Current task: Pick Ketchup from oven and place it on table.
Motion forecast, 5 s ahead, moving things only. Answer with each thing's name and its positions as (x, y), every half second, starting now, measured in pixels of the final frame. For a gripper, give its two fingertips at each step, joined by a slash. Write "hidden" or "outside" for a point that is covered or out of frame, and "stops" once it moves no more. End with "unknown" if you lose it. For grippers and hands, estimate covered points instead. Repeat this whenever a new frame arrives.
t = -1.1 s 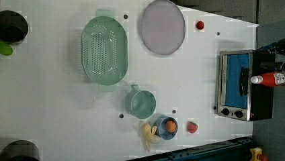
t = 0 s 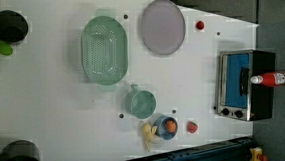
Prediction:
red ketchup bottle: (271, 79) (271, 79) (271, 79) (272, 81) (271, 82) (270, 81) (276, 77) (283, 58) (266, 49) (233, 63) (203, 83)
robot gripper: outside outside outside (275, 72)/(274, 93) (275, 71)/(274, 93) (274, 73)/(273, 91) (276, 69)/(276, 86) outside (257, 39)/(267, 59) (224, 53)/(236, 69) (196, 75)/(207, 87)

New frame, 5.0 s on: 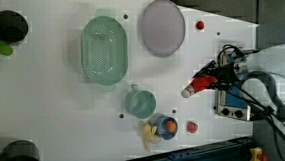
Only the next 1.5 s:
red ketchup bottle: (200, 85) (189, 85) (184, 84) (184, 83)
robot gripper: (194, 77)/(205, 88) (185, 78)/(195, 88) (185, 77)/(196, 91) (228, 61)/(235, 80)

